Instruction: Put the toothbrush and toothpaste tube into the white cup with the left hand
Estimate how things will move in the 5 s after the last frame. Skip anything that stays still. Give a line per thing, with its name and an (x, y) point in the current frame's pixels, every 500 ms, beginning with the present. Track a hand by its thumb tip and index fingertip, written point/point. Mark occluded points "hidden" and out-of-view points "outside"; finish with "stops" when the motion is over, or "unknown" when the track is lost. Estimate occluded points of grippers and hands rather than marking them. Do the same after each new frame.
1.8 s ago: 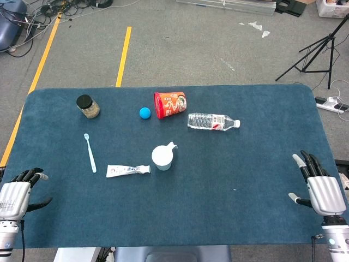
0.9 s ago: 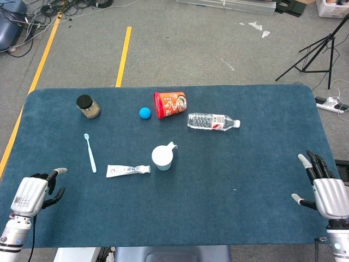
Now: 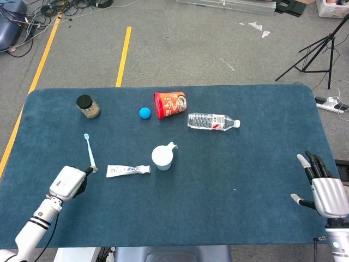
left robot hand: (86, 177)/(97, 170) (90, 177)/(101, 168) (93, 176)/(103, 168) (91, 176)/(100, 168) (88, 175)/(96, 168) (84, 175)/(91, 167) (78, 174)/(85, 166) (70, 172)/(76, 162) (69, 165)/(73, 159) (82, 168)/(80, 147) (84, 166)/(79, 151)

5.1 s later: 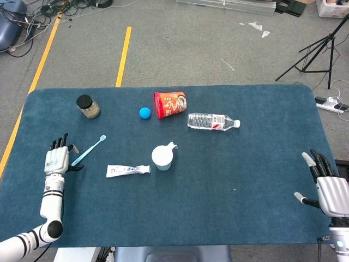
left robot hand: (83, 166)/(78, 152) (83, 166)/(77, 155) (83, 166)/(76, 157) (81, 164)/(75, 159) (76, 164)/(71, 158) (78, 163)/(72, 157) (79, 163)/(73, 157) (78, 163)/(73, 157) stops

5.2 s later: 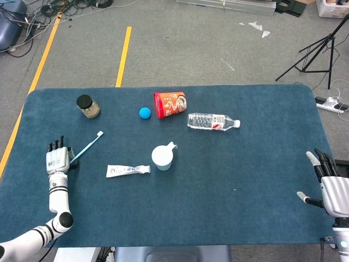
light blue toothbrush: (86, 148) (86, 147) (84, 148) (87, 147) (85, 142) (101, 142) (126, 147) (146, 153) (152, 155) (157, 157) (160, 159)
left robot hand: (77, 160)/(74, 158) (76, 157)/(73, 154) (75, 153)/(72, 151) (77, 152)/(75, 150) (74, 150)/(71, 146) (90, 148)/(88, 144) (114, 151)/(112, 147) (132, 156)/(132, 152) (139, 158)/(140, 153) (144, 160)/(146, 155) (150, 162)/(153, 155)
right robot hand: (298, 192)/(307, 152) (298, 192)/(308, 152) (298, 193)/(308, 152) (299, 193)/(309, 152) (299, 193)/(309, 153) (301, 194)/(312, 153) (305, 195)/(319, 155) (307, 196)/(322, 155) (308, 196)/(324, 155) stops

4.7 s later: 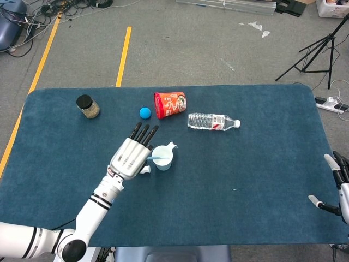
light blue toothbrush: (158, 158) (161, 159) (164, 160) stops
left robot hand: (146, 161)/(148, 155) (153, 163)/(155, 156) (152, 163)/(158, 151) (139, 166)/(146, 149) (117, 174)/(121, 153) (124, 178)/(125, 160) (136, 178)/(136, 162) (137, 176)/(136, 161) (136, 175)/(134, 164) (134, 173)/(130, 166) (128, 171)/(123, 166)
right robot hand: (309, 196)/(325, 155) (310, 196)/(326, 154) (310, 196)/(326, 154) (310, 196)/(326, 154) (311, 195)/(328, 154) (313, 194)/(332, 153) (315, 195)/(334, 153) stops

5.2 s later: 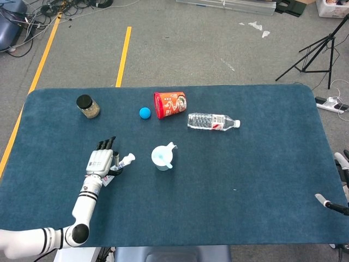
white toothpaste tube: (117, 168) (100, 163) (111, 148) (142, 144) (162, 139) (168, 140) (172, 143) (171, 146) (170, 149) (169, 152) (167, 154)
left robot hand: (122, 169)/(117, 165) (107, 164)/(100, 159) (116, 151)/(108, 145) (147, 145)/(139, 140) (166, 142)/(159, 136) (173, 142)/(166, 137) (177, 144)/(170, 140) (176, 148)/(170, 144) (173, 152)/(168, 147) (171, 156)/(166, 151) (168, 158)/(164, 151)

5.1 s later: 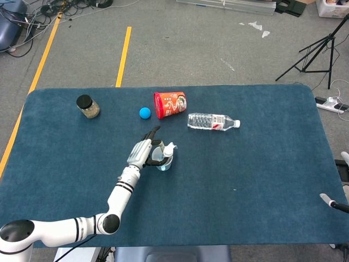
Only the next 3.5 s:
left robot hand: (167, 158)/(164, 151) (166, 158)/(162, 151) (166, 159)/(164, 149) (162, 160)/(163, 148) (150, 164)/(151, 150) (125, 171)/(127, 156) (97, 181)/(98, 167) (72, 192)/(71, 182)
right robot hand: (321, 194)/(342, 153) (320, 194)/(342, 153) (320, 194)/(342, 152) (320, 194)/(340, 152) (318, 194)/(338, 152) (315, 193)/(333, 153) (310, 193)/(326, 153) (306, 193)/(319, 154)

